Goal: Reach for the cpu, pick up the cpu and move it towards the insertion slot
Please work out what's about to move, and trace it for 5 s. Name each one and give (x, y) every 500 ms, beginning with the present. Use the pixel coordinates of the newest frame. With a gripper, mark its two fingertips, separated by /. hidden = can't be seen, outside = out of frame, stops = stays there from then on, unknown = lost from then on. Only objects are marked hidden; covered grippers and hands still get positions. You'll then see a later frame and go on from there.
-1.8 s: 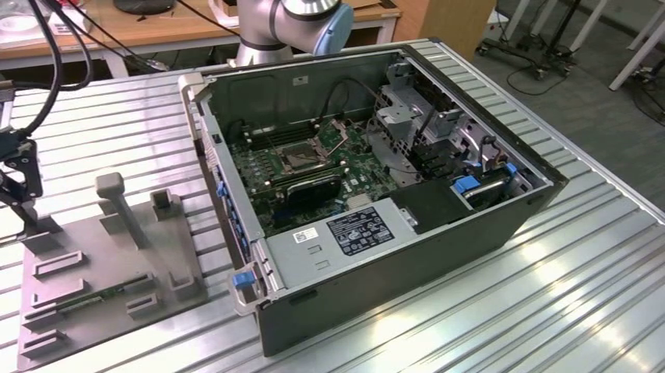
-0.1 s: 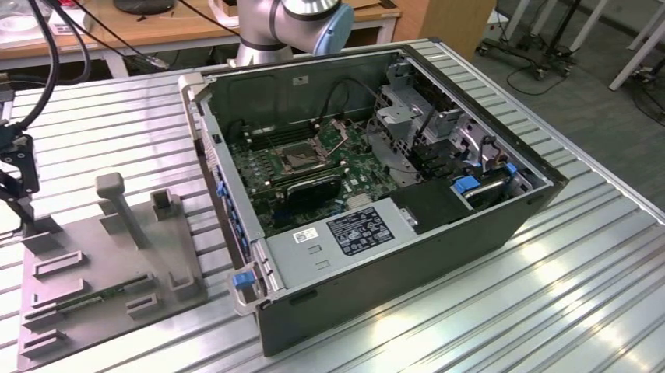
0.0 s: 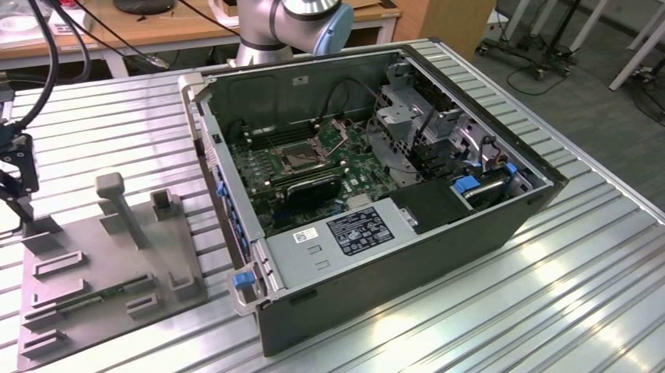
black two-finger gripper: (0, 236)/(30, 221) (0, 236)/(29, 220) (0, 235)/(28, 219) (0, 234)/(27, 219) (0, 233)/(26, 217) (0, 231)/(24, 216) (0, 230)/(23, 214) (0, 228)/(21, 213) (0, 227)/(20, 212) stops

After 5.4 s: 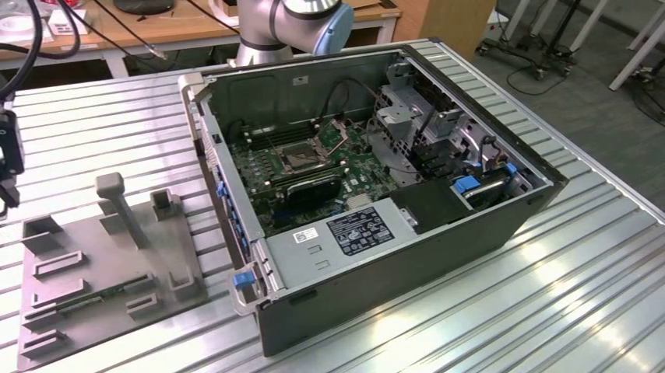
black two-finger gripper: (0, 222)/(16, 206) (0, 220)/(14, 205) (0, 218)/(13, 203) (0, 217)/(11, 201) (0, 215)/(10, 199) (0, 213)/(8, 198) (0, 212)/(7, 196) (0, 211)/(5, 195) (0, 209)/(5, 193) stops

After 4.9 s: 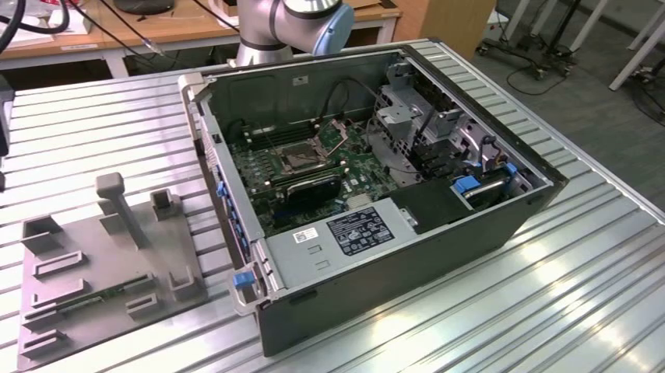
square silver CPU chip: hidden hidden hidden hidden hidden (0, 185) (2, 184) (5, 183) (8, 181) (11, 180) (13, 178)
black two-finger gripper: (0, 206)/(2, 191) (0, 205)/(1, 189) (0, 204)/(2, 188) (0, 203)/(8, 187) (0, 201)/(14, 187) (0, 200)/(20, 186) (0, 199)/(27, 185) (0, 198)/(33, 183) (0, 196)/(40, 182) (0, 195)/(47, 181) (0, 193)/(49, 178)

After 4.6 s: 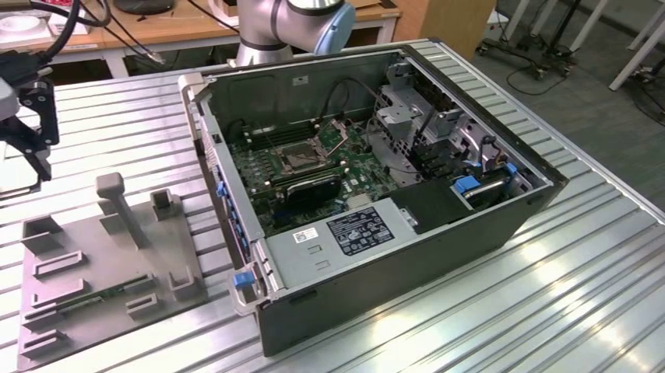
square silver CPU chip: (11, 179) (13, 177) (15, 175) (16, 174) (19, 172) (24, 170) (30, 168) (33, 168) (36, 167) stops
black two-finger gripper: (0, 195)/(48, 180) (0, 192)/(49, 178) (0, 190)/(51, 175) (0, 187)/(52, 173) (0, 185)/(54, 171) (0, 184)/(60, 169) (0, 182)/(67, 168) (2, 181)/(69, 168) (5, 180)/(71, 167) stops

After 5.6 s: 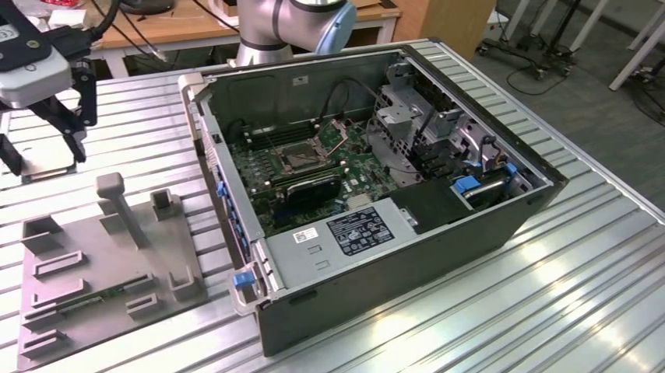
square silver CPU chip: (47, 162) (49, 160) (50, 159) (52, 157) (52, 157) (57, 156) (65, 155) (73, 154) (79, 153) (84, 152) (89, 151)
black two-finger gripper: (18, 174)/(82, 162) (20, 173)/(84, 160) (22, 171)/(86, 159) (24, 170)/(87, 157) (24, 169)/(87, 157) (29, 168)/(92, 156) (37, 167)/(99, 155) (45, 166)/(106, 154) (51, 165)/(111, 153) (56, 164)/(115, 152) (61, 162)/(120, 151)

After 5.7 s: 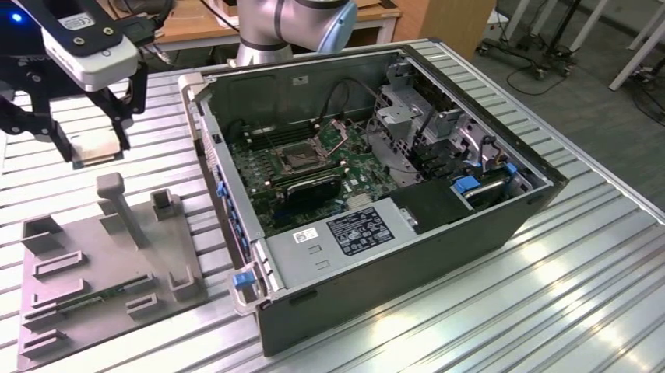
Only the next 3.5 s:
square silver CPU chip: (96, 149) (101, 148) (106, 147) (110, 146) (115, 145) (120, 144) (124, 143) (127, 142)
black two-finger gripper: (69, 161)/(126, 149) (74, 160)/(130, 148) (79, 159)/(135, 147) (84, 158)/(139, 146) (89, 157)/(144, 145) (94, 156)/(148, 144) (98, 155)/(152, 144) (101, 154)/(154, 143)

